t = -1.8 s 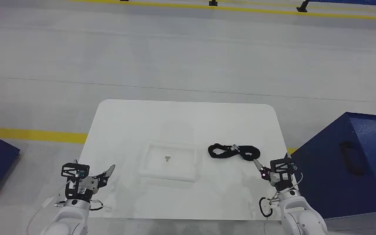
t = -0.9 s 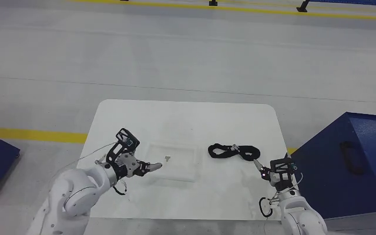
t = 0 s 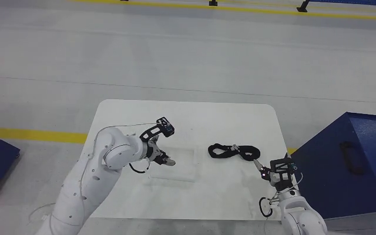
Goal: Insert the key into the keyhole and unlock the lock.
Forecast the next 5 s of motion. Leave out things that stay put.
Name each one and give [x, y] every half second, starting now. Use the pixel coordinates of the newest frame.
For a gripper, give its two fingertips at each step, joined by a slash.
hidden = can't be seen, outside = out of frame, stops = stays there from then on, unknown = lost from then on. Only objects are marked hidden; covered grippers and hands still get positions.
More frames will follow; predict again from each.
robot's left gripper: [157, 139]/[176, 164] [167, 149]/[174, 162] [165, 151]/[170, 162] [169, 156]/[171, 160] [170, 157]/[170, 157] [174, 157]/[174, 157] [167, 155]/[167, 156] [173, 157]/[173, 157] stops
robot's right gripper: [252, 161]/[287, 155] [252, 161]/[287, 155] [252, 161]/[287, 155] [252, 161]/[287, 155] [252, 161]/[287, 155] [252, 161]/[287, 155] [252, 161]/[287, 155] [252, 161]/[287, 155] [252, 161]/[287, 155] [247, 158]/[273, 142] [233, 158]/[251, 136]

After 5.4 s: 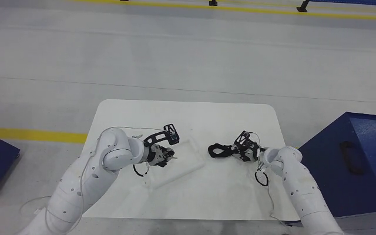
black sleeved chain lock: [234, 152] [231, 151] [231, 151] [232, 152] [230, 152] [229, 153] [228, 154] [229, 165] [230, 178] [227, 182] [226, 183]
robot's right gripper: [232, 156]/[245, 141] [233, 152]/[236, 150] [237, 148]/[238, 147] [238, 152]/[239, 151] [233, 154]/[239, 150] [231, 152]/[237, 148] [234, 150]/[235, 150] [240, 159]/[240, 159] [238, 179]/[238, 178] [237, 186]/[240, 175] [233, 193]/[243, 165]

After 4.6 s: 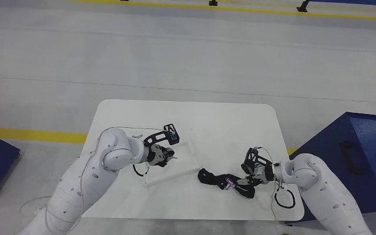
black sleeved chain lock: [226, 183] [226, 183] [226, 183] [225, 180] [224, 177] [229, 173] stops
robot's right gripper: [237, 184]/[242, 169] [231, 194]/[243, 167] [228, 194]/[240, 169] [231, 183]/[232, 180] [230, 179]/[231, 176] [235, 173]/[236, 171] [234, 175]/[238, 169] [231, 188]/[244, 165] [231, 176]/[238, 166] [237, 176]/[238, 175] [234, 184]/[240, 174]

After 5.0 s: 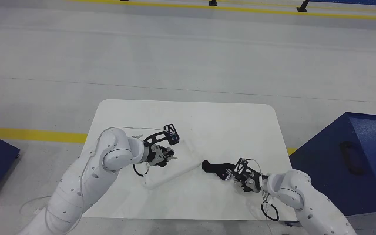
robot's right gripper: [234, 184]/[240, 174] [231, 183]/[236, 175] [233, 175]/[234, 174] [242, 168]/[243, 167] [240, 166]/[240, 166] [240, 165]/[241, 165] [242, 164]/[257, 147] [232, 176]/[247, 150] [231, 173]/[237, 162] [233, 171]/[234, 170] [232, 176]/[233, 175]

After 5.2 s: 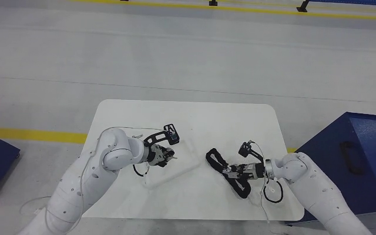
small metal key: [173, 157] [173, 157] [173, 157] [173, 157] [173, 157] [173, 157] hidden hidden [204, 139] stops
black sleeved chain lock: [228, 173] [226, 173] [233, 153] [246, 137] [259, 128] [254, 137] [244, 147] [231, 158] [223, 165] stops
robot's left gripper: [173, 157]/[173, 157] [173, 157]/[173, 157] [173, 157]/[173, 157] [173, 157]/[173, 157] [173, 157]/[173, 157] [174, 151]/[174, 151] [190, 139]/[191, 140] [197, 138]/[197, 138] [203, 139]/[203, 140] stops
robot's right gripper: [228, 174]/[228, 173] [222, 172]/[222, 171] [230, 143]/[230, 143] [245, 125]/[245, 125] [248, 122]/[249, 120] [239, 130]/[241, 128] [230, 145]/[231, 143] [222, 156]/[223, 154] [215, 162]/[215, 160] stops

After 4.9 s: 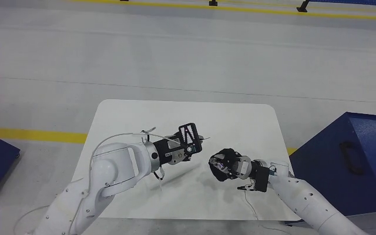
small metal key: [204, 139] [202, 140] [200, 148] [199, 157] [198, 163] stops
black sleeved chain lock: [225, 164] [225, 164] [225, 164] [224, 165] [222, 168] [221, 167] [220, 167] [220, 166] stops
robot's left gripper: [203, 139]/[203, 140] [199, 137]/[199, 137] [202, 146]/[202, 146] [196, 159]/[196, 159] [196, 162]/[196, 163] stops
robot's right gripper: [215, 162]/[215, 160] [215, 162]/[215, 160] [215, 162]/[215, 160] [211, 163]/[211, 161] [211, 167]/[212, 165] [209, 167]/[209, 164] [208, 167]/[208, 164] [207, 166]/[207, 164] [206, 166]/[206, 164] stops

